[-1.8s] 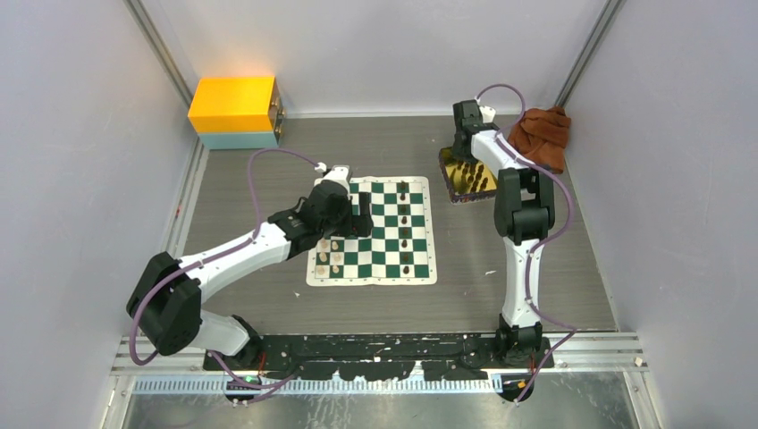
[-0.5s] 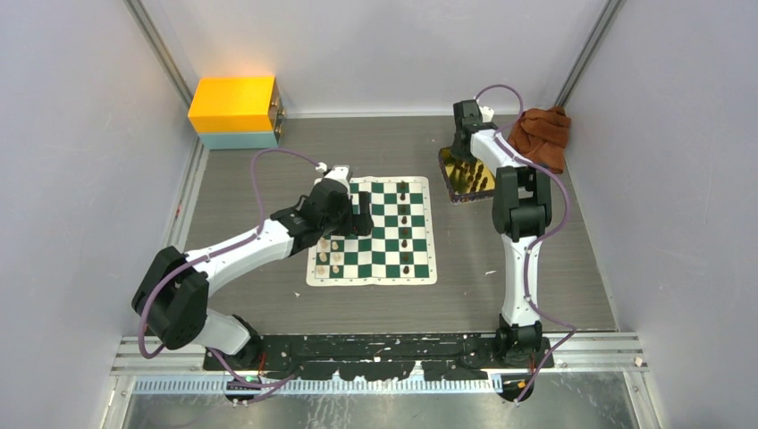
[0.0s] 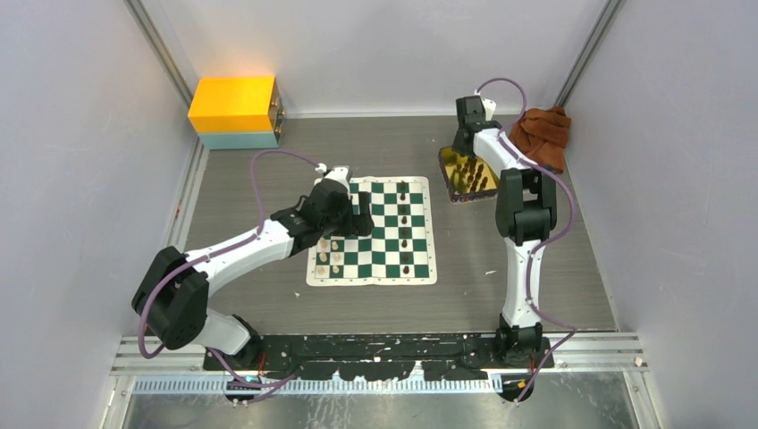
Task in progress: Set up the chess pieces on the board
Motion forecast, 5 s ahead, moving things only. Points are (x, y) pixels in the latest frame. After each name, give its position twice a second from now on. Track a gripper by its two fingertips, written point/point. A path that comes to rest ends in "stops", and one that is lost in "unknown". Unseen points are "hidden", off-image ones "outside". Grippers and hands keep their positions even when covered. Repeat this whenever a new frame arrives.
black chess piece: (458, 158) hidden hidden (423, 172) (417, 176) (416, 183) stops
right gripper: (455, 154)/(462, 156) (442, 148)/(449, 151) (423, 162)/(430, 163) (419, 169)/(426, 169) (414, 174)/(421, 174) (412, 181)/(419, 181) (412, 184)/(419, 184) (412, 184)/(420, 184) (409, 185)/(423, 185) (406, 184)/(427, 184) (408, 179)/(428, 180)

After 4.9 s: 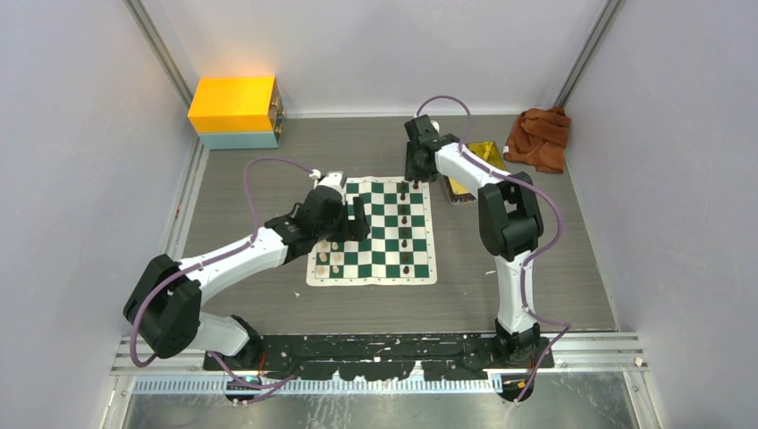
left gripper: (358, 197)/(359, 239) (353, 190)/(356, 233) (350, 184)/(353, 227) stops
right gripper: (407, 180)/(428, 181) (409, 168)/(430, 170) (429, 152)/(450, 156) (445, 153)/(465, 158) (454, 154)/(472, 160) (460, 151)/(478, 157) (465, 147)/(481, 154) stops

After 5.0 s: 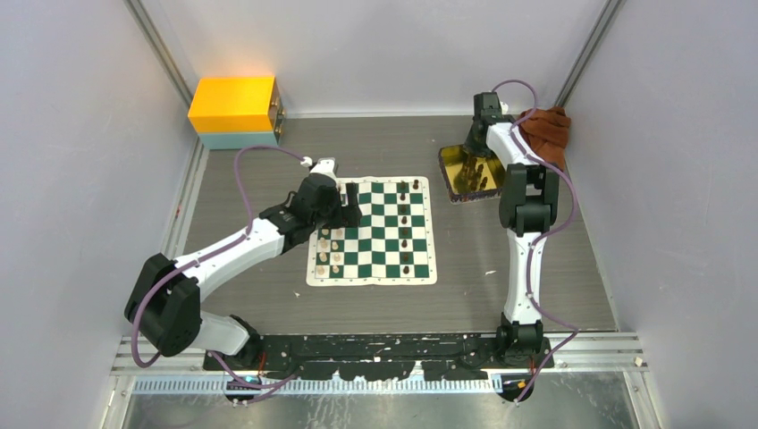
black chess piece: (471, 155) (471, 152) (471, 144) (432, 169) (418, 187) (417, 194) stops
left gripper: (352, 184)/(353, 226) (351, 184)/(353, 228) (345, 186)/(349, 230) (336, 195)/(343, 240) (331, 197)/(340, 242) stops
right gripper: (468, 152)/(476, 155) (468, 147)/(476, 151) (468, 139)/(476, 142) (428, 167)/(436, 167) (415, 186)/(422, 186) (413, 192)/(420, 192) (413, 194)/(420, 194) (413, 194)/(420, 194) (411, 194)/(422, 194) (409, 194)/(424, 194) (409, 189)/(426, 189)

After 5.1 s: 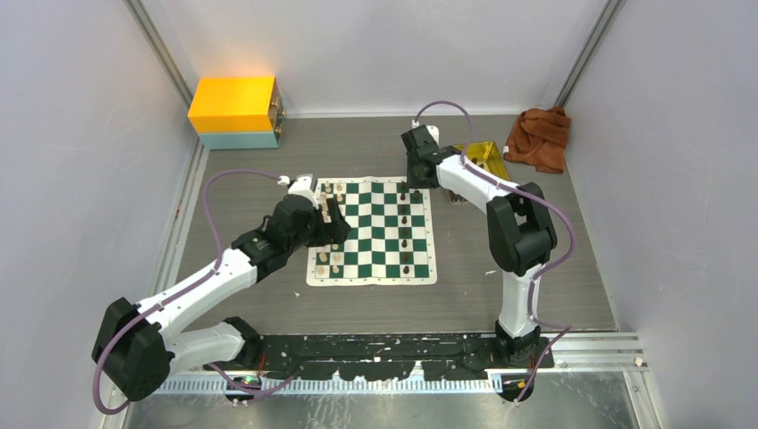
right gripper: (410, 187)/(426, 187) (426, 168)/(443, 172) (456, 153)/(471, 159) (457, 153)/(473, 158) (459, 151)/(475, 156) (463, 150)/(478, 158) (461, 155)/(477, 162) (460, 159)/(475, 164) (459, 160)/(475, 165) stops

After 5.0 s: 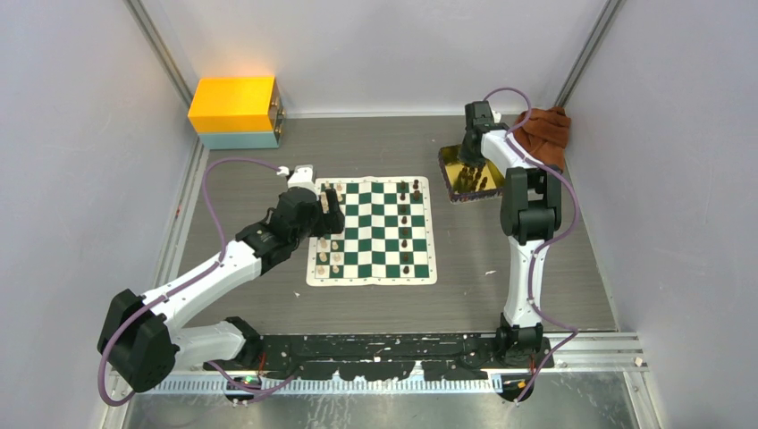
black chess piece: (465, 169) (465, 167) (463, 161) (460, 159) (450, 163) (444, 162) hidden hidden hidden hidden hidden
left gripper: (330, 188)/(336, 232) (330, 188)/(336, 232) (330, 188)/(336, 232) (330, 188)/(336, 232) (332, 190)/(337, 233) (333, 190)/(338, 233) (333, 190)/(338, 233) (330, 197)/(337, 241) (329, 203)/(336, 247) stops
right gripper: (463, 165)/(470, 167) (463, 162)/(470, 165) (459, 156)/(467, 158) (456, 155)/(463, 158) (447, 160)/(454, 162) (441, 159)/(448, 161) (439, 158)/(447, 160) (429, 199)/(436, 201) (423, 244)/(430, 246) (415, 263)/(422, 265) (412, 270)/(420, 272)

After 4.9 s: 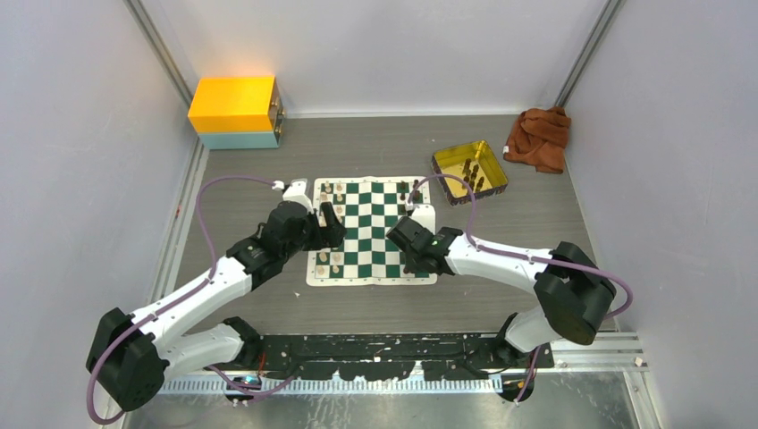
left gripper: (326, 203)/(335, 247) (326, 203)/(335, 247) (326, 203)/(335, 247) (326, 203)/(335, 247) (328, 193)/(338, 236) (350, 115)/(363, 153) (336, 95)/(349, 127) (330, 116)/(338, 142) stops
right gripper: (412, 270)/(419, 271) (415, 273)/(422, 274) (416, 273)/(423, 274) (413, 272)/(427, 274) (408, 234)/(423, 237) (432, 174)/(447, 179) (461, 149)/(476, 155) (465, 155)/(481, 162) stops

